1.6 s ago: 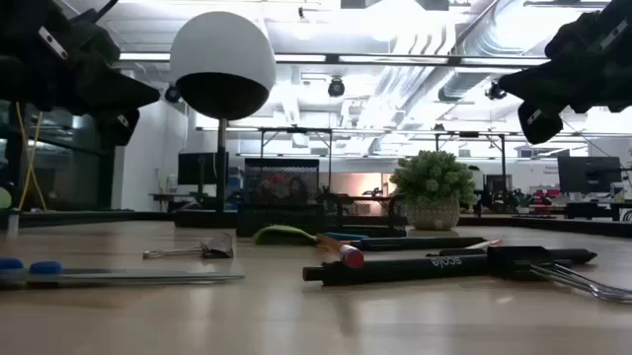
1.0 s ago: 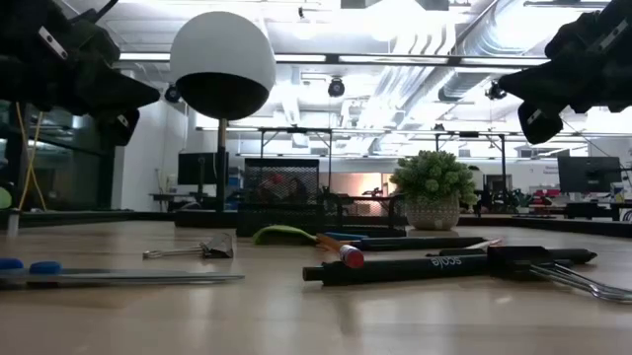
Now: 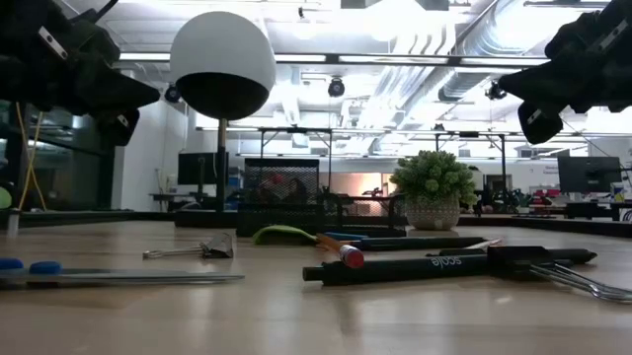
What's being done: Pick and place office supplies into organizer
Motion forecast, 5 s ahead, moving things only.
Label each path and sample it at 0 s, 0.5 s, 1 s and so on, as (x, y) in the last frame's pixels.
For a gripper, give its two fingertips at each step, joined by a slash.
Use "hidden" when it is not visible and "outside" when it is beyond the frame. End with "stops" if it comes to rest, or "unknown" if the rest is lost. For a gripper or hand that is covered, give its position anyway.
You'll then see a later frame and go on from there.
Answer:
robot's left gripper: (155, 80)/(155, 80) (155, 80)/(155, 80) (155, 80)/(155, 80) (155, 80)/(155, 80) (155, 80)/(155, 80) (155, 80)/(155, 80) (155, 80)/(155, 80) (155, 80)/(155, 80) (155, 80)/(155, 80) (158, 68)/(158, 68) (165, 33)/(165, 33)
robot's right gripper: (500, 85)/(500, 85) (500, 85)/(500, 85) (500, 85)/(500, 85) (500, 85)/(500, 85) (500, 85)/(500, 85) (500, 85)/(500, 85) (500, 85)/(500, 86) (500, 85)/(500, 86) (500, 83)/(500, 83) (486, 84)/(486, 84) (485, 73)/(485, 73)

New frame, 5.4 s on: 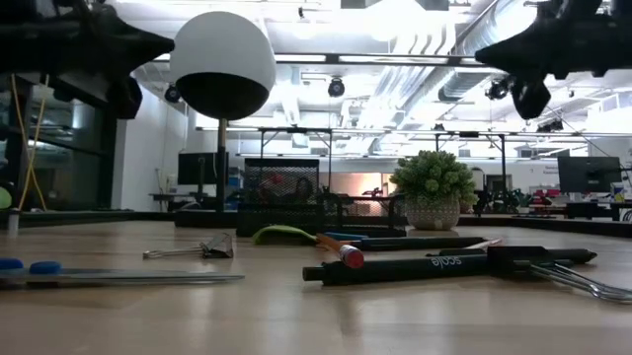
robot's left gripper: (174, 30)/(174, 30) outside outside outside outside outside outside outside outside outside outside
robot's right gripper: (474, 57)/(474, 57) (437, 47)/(437, 47) (380, 45)/(380, 45) (326, 51)/(326, 51) (344, 5)/(344, 5) outside (382, 9)/(382, 9) (413, 23)/(413, 23) (450, 65)/(449, 65) (439, 66)/(439, 66) (433, 66)/(433, 66)

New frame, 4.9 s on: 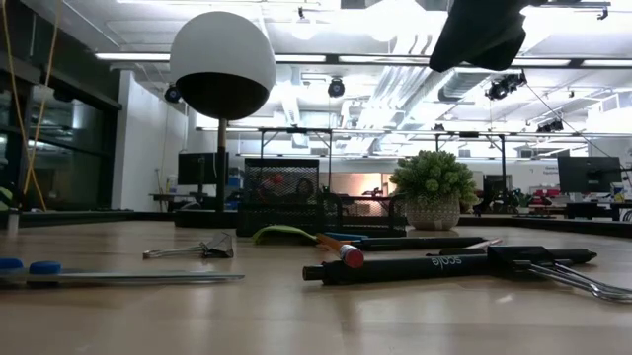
robot's right gripper: (433, 65)/(433, 65) (436, 65)/(436, 65) (444, 63)/(444, 63) (427, 68)/(427, 68) (420, 59)/(420, 59) (420, 58)/(420, 59) (420, 58)/(420, 59) (424, 57)/(424, 57) (424, 56)/(424, 56) (420, 51)/(420, 51) (419, 52)/(419, 52)

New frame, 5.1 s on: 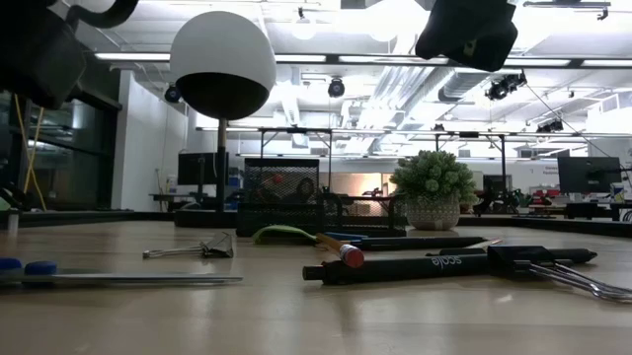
blue-handled scissors: (66, 274) (62, 264) (35, 292) (31, 297) (30, 300) (30, 300) (30, 300) (30, 300) (17, 284) (31, 156) (79, 89)
robot's right gripper: (418, 52)/(418, 52) (414, 55)/(414, 55) (432, 40)/(432, 40) (461, 8)/(461, 8) (463, 8)/(463, 8) (463, 6)/(463, 6) outside outside (451, 4)/(451, 4) (455, 4)/(455, 4) outside

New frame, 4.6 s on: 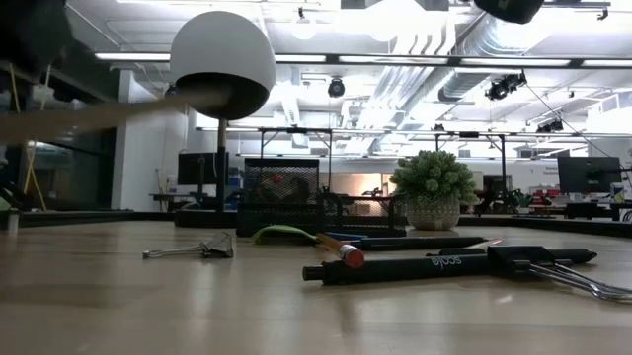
blue-handled scissors: (35, 125) (90, 79) (146, 34) (201, 38) (212, 69) (216, 81) (220, 93) (224, 104) (227, 122) (227, 135) (226, 139)
robot's left gripper: outside outside (65, 37)/(65, 37) (142, 40)/(142, 40) (150, 64)/(150, 64) (160, 73)/(160, 73) (163, 88)/(163, 88) (164, 92)/(164, 92) (167, 110)/(167, 110) (170, 118)/(170, 118) (171, 120)/(171, 120)

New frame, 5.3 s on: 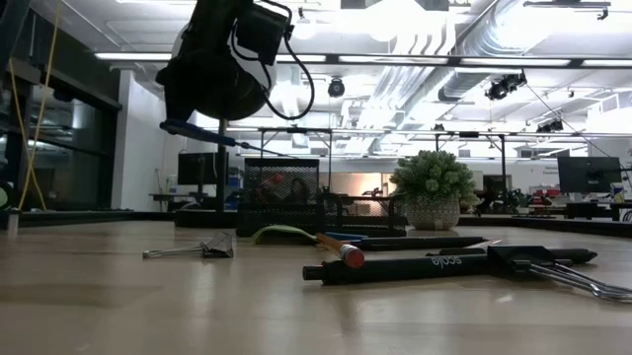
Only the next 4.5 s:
blue-handled scissors: (226, 140) (227, 143) (229, 146) (204, 171) (173, 202) (148, 226) stops
robot's left gripper: (171, 120)/(171, 120) (174, 126)/(174, 126) (176, 126)/(176, 126) (178, 127)/(180, 127) (182, 128)/(185, 127) (192, 100)/(193, 99) (175, 51)/(176, 48) (160, 34)/(161, 30) (146, 11)/(145, 5) (80, 82)/(76, 79)

